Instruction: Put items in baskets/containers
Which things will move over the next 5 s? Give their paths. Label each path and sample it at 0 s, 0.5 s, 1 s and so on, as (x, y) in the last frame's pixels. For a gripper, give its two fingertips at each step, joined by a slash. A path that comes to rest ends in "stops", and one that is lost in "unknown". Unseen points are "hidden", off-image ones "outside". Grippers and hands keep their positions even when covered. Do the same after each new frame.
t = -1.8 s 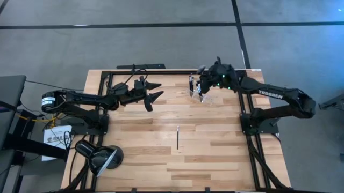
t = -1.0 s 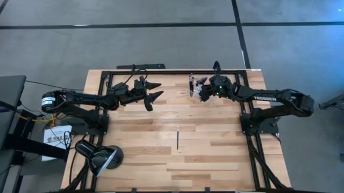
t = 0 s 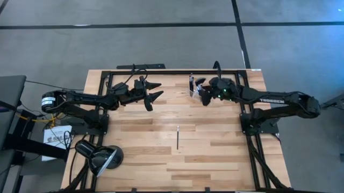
thin black makeup brush: (178, 137) (178, 137) (178, 137) (178, 137) (178, 137) (178, 137) (178, 137) (176, 138) (172, 137) (171, 130) (177, 121)
robot's left gripper: (162, 85)/(163, 91) (161, 84)/(163, 90) (182, 94)/(185, 99) (185, 107)/(189, 111) (185, 122)/(189, 126) (175, 125)/(179, 129) (173, 128)/(178, 131) (174, 133)/(178, 136) (169, 133)/(171, 134) (170, 132)/(171, 132) (181, 116)/(181, 117)
robot's right gripper: (198, 90)/(201, 87) (196, 96)/(198, 92) (207, 94)/(208, 90) (210, 99)/(211, 95) (210, 103)/(211, 98) (211, 115)/(211, 111) (212, 118)/(212, 114) (209, 121)/(209, 117) (209, 125)/(209, 121) (211, 130)/(211, 126) (207, 126)/(207, 122)

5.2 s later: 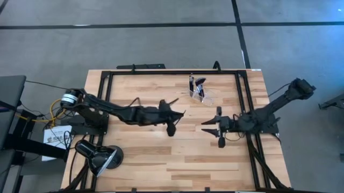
thin black makeup brush: (181, 117) (180, 119) (181, 116) (181, 115) (181, 115) (181, 114) (180, 108) (186, 86) (192, 80) (193, 81) (192, 84)
robot's left gripper: (183, 115)/(183, 115) (182, 118)/(182, 118) (182, 116)/(182, 116) (182, 113)/(182, 114) (182, 113)/(182, 113) (182, 113)/(182, 114) (181, 105)/(181, 112) (172, 99)/(172, 107) stops
robot's right gripper: (201, 129)/(201, 124) (189, 125)/(189, 117) (181, 121)/(180, 114) (180, 116)/(179, 110) (180, 113)/(180, 112) (180, 112)/(180, 112) (179, 107)/(179, 107) (185, 85)/(185, 85) (192, 78)/(192, 78) (191, 82)/(191, 82) (191, 86)/(193, 84)

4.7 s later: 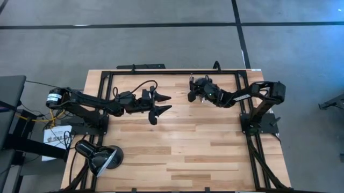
thin black makeup brush: (192, 82) (191, 85) (191, 86) (191, 86) (191, 86) (192, 85) (194, 82) (205, 76) (215, 71) stops
clear plastic brush holder: (202, 96) (202, 96) (202, 96) (202, 96) (202, 96) (202, 94) (205, 91) (215, 84) (224, 80) stops
robot's right gripper: (190, 84)/(190, 83) (192, 86)/(193, 85) (199, 95)/(201, 93) (206, 97)/(208, 95) (207, 101)/(208, 98) (207, 103)/(209, 99) (209, 99)/(210, 99) (219, 95)/(219, 95) (230, 92)/(231, 91) (229, 91)/(230, 90) (231, 90)/(233, 88)

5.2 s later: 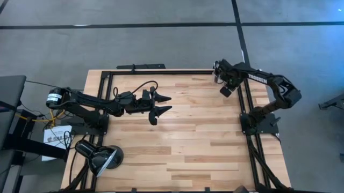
robot's left gripper: (171, 99)/(172, 106) (171, 99)/(172, 106) (171, 99)/(172, 106) (172, 100)/(172, 107) (168, 102)/(168, 110) (168, 107)/(168, 113) (156, 114)/(156, 114) (145, 114)/(145, 114) (139, 114)/(139, 114) (139, 111)/(139, 111) (139, 112)/(139, 112)
robot's right gripper: (232, 88)/(233, 86) (231, 87)/(233, 85) (228, 91)/(230, 89) (206, 102)/(207, 99) (198, 114)/(198, 111) (193, 115)/(193, 112) (204, 115)/(204, 113) (214, 114)/(214, 114) (219, 116)/(219, 116) (217, 115)/(217, 115) (215, 112)/(215, 112)

